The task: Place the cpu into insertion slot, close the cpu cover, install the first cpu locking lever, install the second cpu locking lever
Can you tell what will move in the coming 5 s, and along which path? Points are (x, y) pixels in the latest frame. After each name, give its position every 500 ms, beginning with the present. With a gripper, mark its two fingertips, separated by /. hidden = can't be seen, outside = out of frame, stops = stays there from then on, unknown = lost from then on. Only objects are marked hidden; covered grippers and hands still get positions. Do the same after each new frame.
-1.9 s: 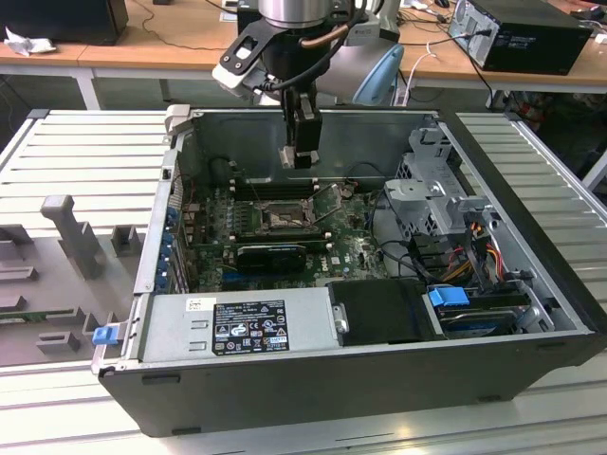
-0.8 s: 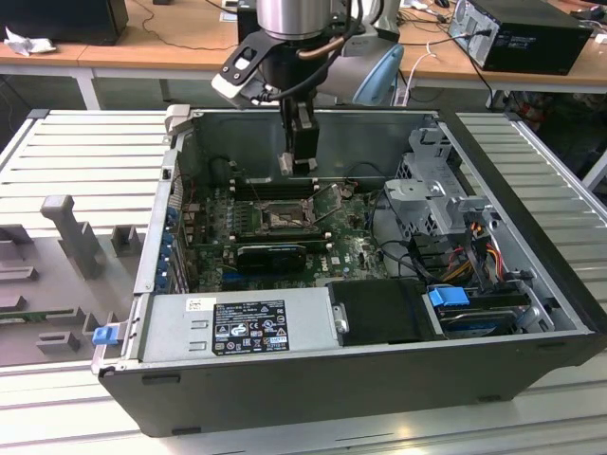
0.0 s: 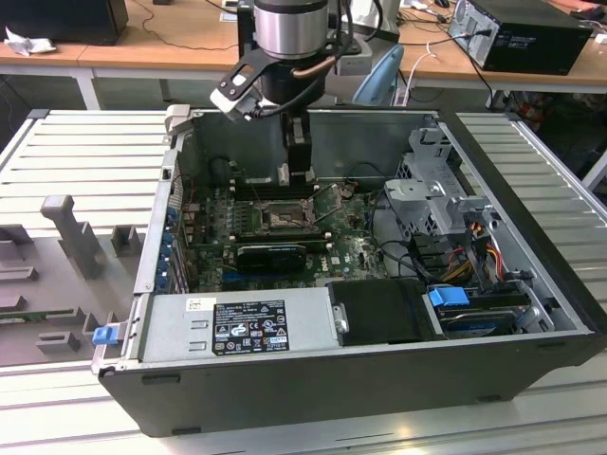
square silver CPU: (297, 175) (296, 179) (296, 181) (295, 186) (294, 192) (294, 197) (293, 201) (292, 205) (292, 209) stops
gripper: (297, 187)/(294, 167) (297, 192)/(294, 172) (296, 194)/(294, 174) (296, 197)/(295, 177) (295, 203)/(295, 183) (294, 210)/(294, 190) (294, 215)/(294, 195) (294, 219)/(293, 199) (294, 224)/(292, 204) (289, 225)/(286, 205) (288, 226)/(285, 207)

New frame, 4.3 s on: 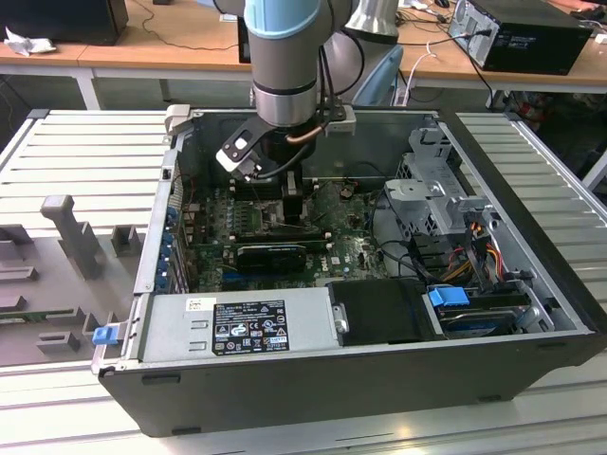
gripper: (293, 225)/(291, 206) (288, 226)/(285, 206) (287, 226)/(284, 207) (284, 227)/(281, 208) (286, 227)/(283, 208) (286, 228)/(283, 209) (286, 229)/(283, 210) (286, 230)/(283, 208) (286, 229)/(283, 205) (286, 221)/(283, 199) (285, 215)/(284, 206)

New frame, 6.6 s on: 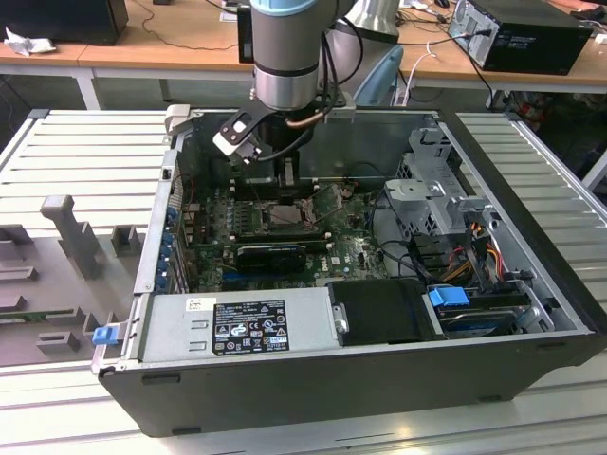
gripper: (286, 206)/(286, 206) (290, 206)/(290, 206) (297, 206)/(297, 206) (299, 205)/(299, 205) (302, 205)/(302, 205) (303, 202)/(303, 202) (307, 201)/(307, 201) (309, 200)/(309, 200) (321, 199)/(321, 199) (329, 197)/(329, 197) (339, 196)/(339, 196)

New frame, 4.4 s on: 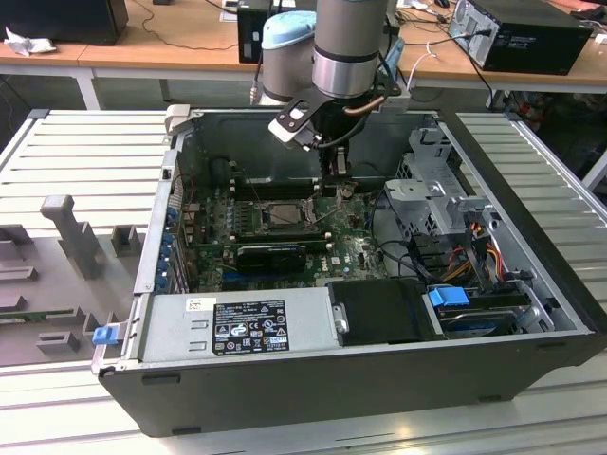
gripper: (328, 197)/(328, 197) (338, 197)/(338, 196) (347, 196)/(347, 195) (356, 197)/(356, 197) (354, 200)/(354, 200) (348, 200)/(348, 200) (345, 200)/(345, 200) (343, 200)/(343, 200) (342, 200)/(342, 200) stops

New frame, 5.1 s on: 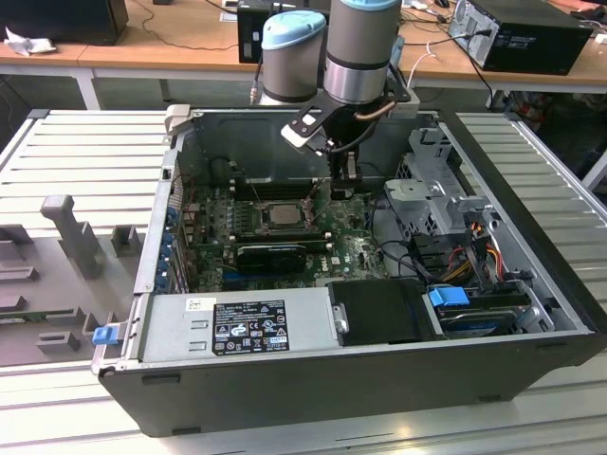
metal CPU cover frame: (319, 199) (314, 198) (310, 197) (296, 206) (286, 213) stops
gripper: (337, 201)/(336, 200) (332, 201)/(332, 200) (324, 201)/(324, 201) (314, 201)/(314, 201) (311, 203)/(311, 203) (310, 208)/(309, 207) (297, 211)/(297, 211) (292, 211)/(292, 211) (288, 211)/(288, 211) stops

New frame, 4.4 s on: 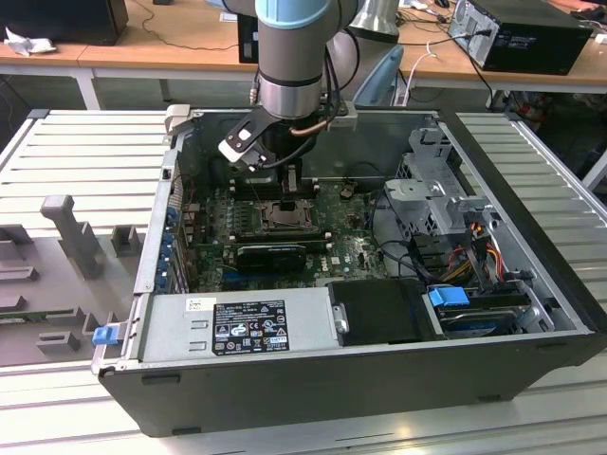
gripper: (287, 211)/(287, 211) (287, 209)/(287, 209) (288, 207)/(288, 207) (288, 202)/(288, 202) (288, 198)/(288, 198) (288, 191)/(288, 191) (289, 186)/(289, 186) stops

